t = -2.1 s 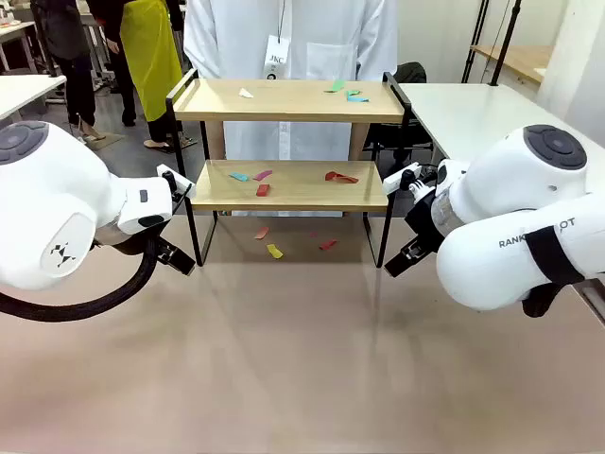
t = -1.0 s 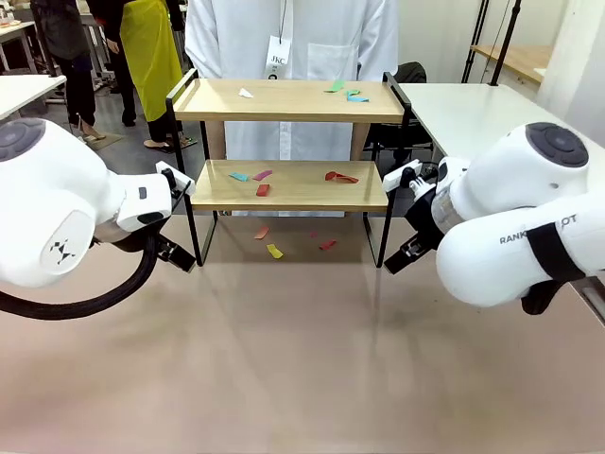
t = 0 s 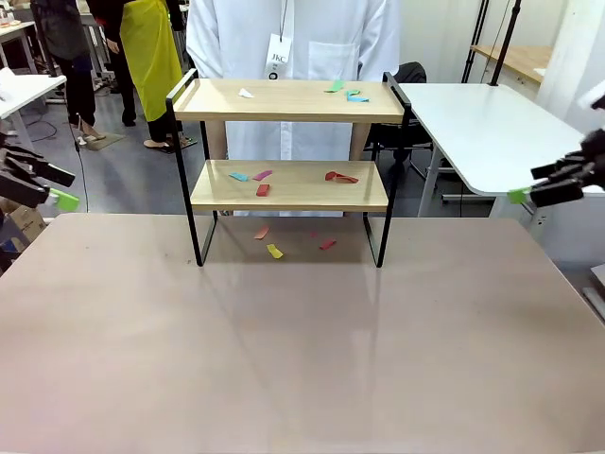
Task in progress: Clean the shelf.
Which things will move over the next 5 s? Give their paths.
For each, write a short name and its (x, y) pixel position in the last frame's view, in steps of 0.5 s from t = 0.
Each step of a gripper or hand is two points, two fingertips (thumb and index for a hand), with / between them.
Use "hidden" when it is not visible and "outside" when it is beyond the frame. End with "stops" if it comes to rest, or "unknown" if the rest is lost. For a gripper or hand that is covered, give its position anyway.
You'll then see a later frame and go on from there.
turquoise microfiber duster: hidden hidden hidden hidden hidden hidden hidden (172, 147) (152, 117) (154, 111) (156, 105)
human hand on the left: outside outside outside outside outside outside outside (150, 155)/(146, 166) (133, 118)/(128, 134) (139, 111)/(133, 127) (145, 104)/(138, 120)
robot's left gripper: (76, 208)/(74, 183) (75, 209)/(75, 185) (76, 199)/(81, 179) (60, 184)/(73, 168) (47, 166)/(63, 150) (35, 160)/(55, 145) stops
robot's right gripper: (535, 177)/(513, 196) (539, 181)/(519, 200) (562, 171)/(545, 187) (570, 169)/(561, 181) (577, 155)/(571, 166) (576, 148)/(571, 159) stops

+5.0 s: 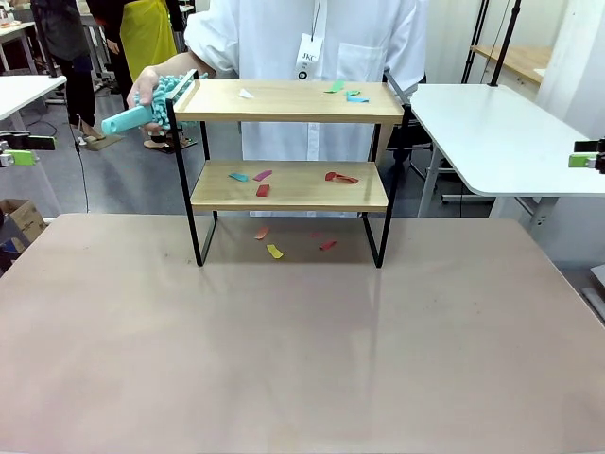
turquoise microfiber duster: (156, 105) (155, 106) (150, 108) (147, 108) (147, 107) (147, 106) (147, 105) (144, 105) (142, 106) stops
human hand on the left: (145, 104)/(138, 120) (137, 113)/(131, 128) (132, 117)/(126, 131) (130, 117)/(124, 131) (129, 116)/(123, 131) (128, 115)/(123, 130) (128, 115)/(122, 130) (124, 116)/(119, 130) (122, 118)/(117, 132) stops
robot's left gripper: (35, 161)/(55, 145) (36, 160)/(55, 144) (82, 96)/(81, 84) (136, 74)/(107, 66) (133, 69)/(100, 60) (142, 71)/(104, 63) (125, 101)/(78, 93) (120, 127)/(73, 122) (122, 150)/(77, 146) (112, 154)/(110, 154) (110, 156)/(105, 155)

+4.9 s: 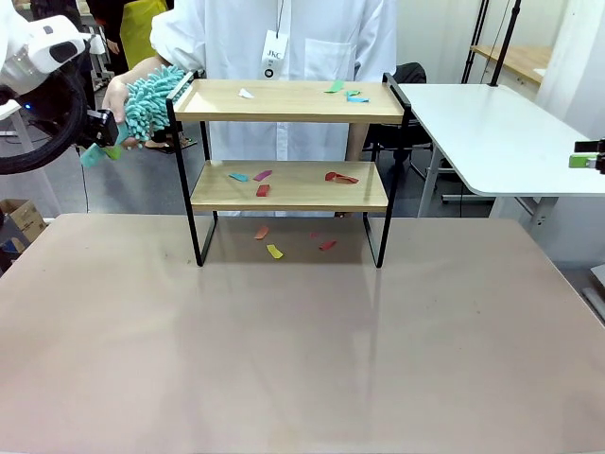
turquoise microfiber duster: (139, 109) (139, 108) (140, 108) (140, 108) (139, 109) (118, 114) (77, 149) (71, 212) (83, 251) (89, 263) (87, 268)
robot's left gripper: (109, 156)/(108, 156) (107, 155)/(101, 154) (108, 147)/(102, 146) (108, 151)/(102, 151) (108, 151)/(102, 151) (94, 149)/(88, 148) outside outside outside outside outside

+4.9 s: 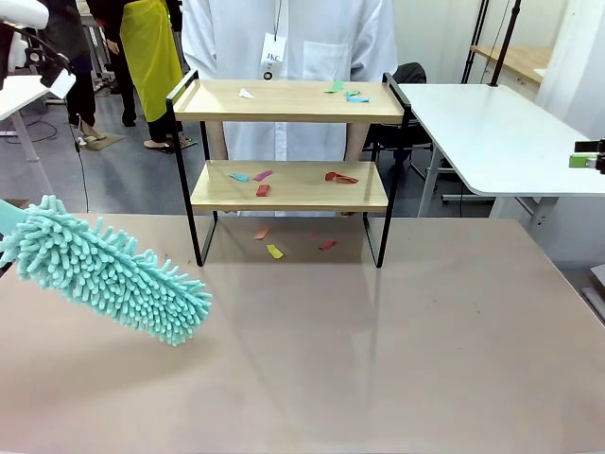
turquoise microfiber duster: (87, 268) (87, 268) (87, 268) (87, 268) (90, 269) (128, 257) (188, 236) (248, 215) (282, 208) (324, 185) (336, 181)
human hand on the right: outside (302, 131)/(302, 144) (292, 149)/(295, 166) (291, 150)/(294, 166) (290, 152)/(294, 166) outside outside outside outside outside outside
robot's left gripper: outside outside outside outside outside outside (66, 239)/(66, 239) (189, 229)/(183, 230) (208, 236)/(202, 237) (281, 227)/(274, 227) (310, 224)/(302, 225)

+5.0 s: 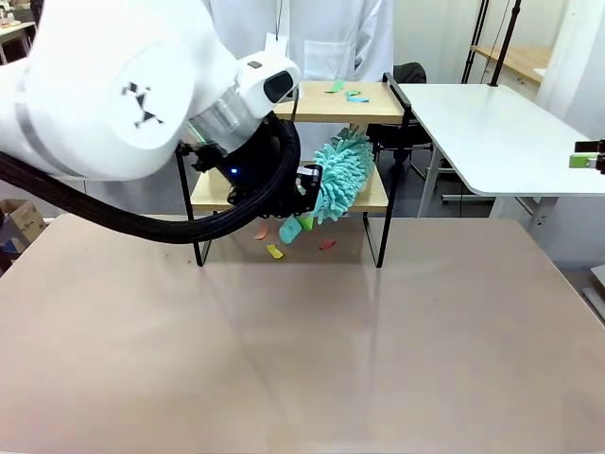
turquoise microfiber duster: (336, 181) (343, 177) (351, 173) (358, 171) (357, 182) (344, 186) (309, 182) (254, 181) (200, 178) (191, 172) (204, 163)
blue paper scrap: hidden hidden hidden hidden hidden hidden (239, 177) hidden (156, 267) stops
purple paper scrap: hidden hidden hidden hidden hidden hidden (263, 175) hidden (148, 248) (154, 261) (154, 261)
red rectangular paper scrap: hidden hidden hidden (263, 190) hidden (263, 190) (263, 190) hidden (148, 264) (146, 271) (146, 271)
robot's left gripper: (310, 224)/(302, 225) (336, 212)/(329, 213) (348, 206)/(341, 208) (361, 219)/(354, 221) (365, 231)/(358, 232) (347, 238)/(339, 239) (308, 233)/(300, 233) (251, 231)/(244, 231) (175, 230)/(167, 229) (172, 218)/(163, 217) (186, 205)/(177, 204)

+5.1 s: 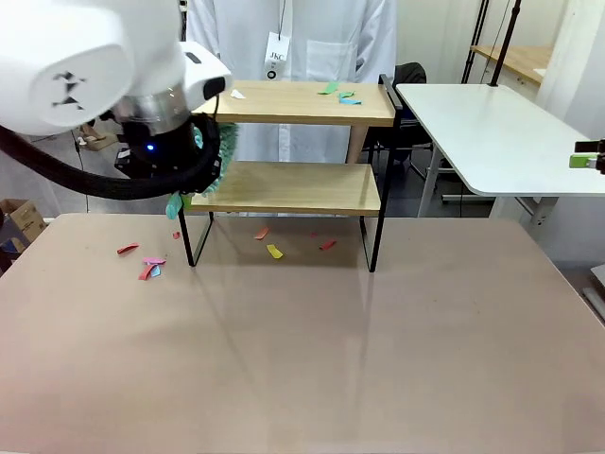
turquoise microfiber duster: (206, 161) (245, 173) (251, 208) (158, 241) (76, 261) (61, 262) stops
robot's left gripper: (188, 203)/(180, 202) (189, 215)/(182, 213) (145, 240)/(143, 239) (29, 217)/(31, 213) outside outside outside stops

